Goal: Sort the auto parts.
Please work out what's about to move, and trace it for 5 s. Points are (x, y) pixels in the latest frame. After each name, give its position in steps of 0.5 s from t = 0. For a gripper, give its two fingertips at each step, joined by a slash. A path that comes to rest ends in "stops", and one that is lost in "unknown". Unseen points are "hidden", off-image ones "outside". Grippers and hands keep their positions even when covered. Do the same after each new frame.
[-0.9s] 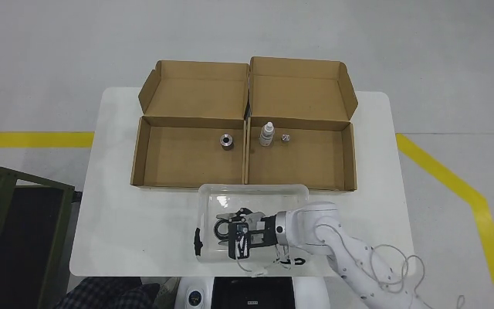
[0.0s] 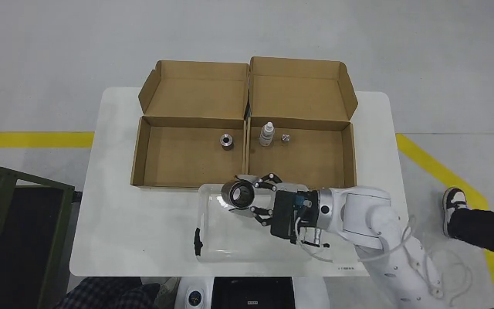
dark metal cylindrical sleeve: (238, 193) (243, 190) (243, 190) (238, 187) (230, 178) (224, 168) (221, 160) (220, 156) (221, 158) stops
robot's right gripper: (230, 208)/(236, 177) (235, 204)/(243, 172) (235, 204)/(243, 172) (232, 203)/(239, 171) (221, 192)/(228, 163) (213, 177)/(220, 152) (211, 167)/(218, 144) (213, 164)/(219, 144) (216, 165)/(222, 145) stops

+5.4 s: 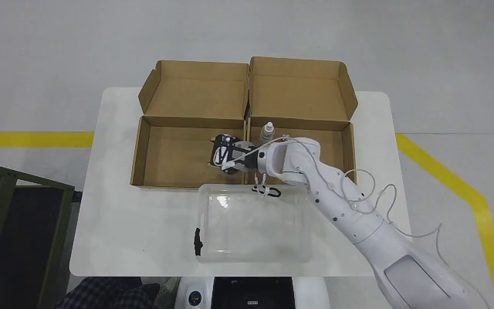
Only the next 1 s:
robot's right gripper: (208, 164)/(214, 140) (213, 159)/(223, 128) (264, 166)/(287, 125)

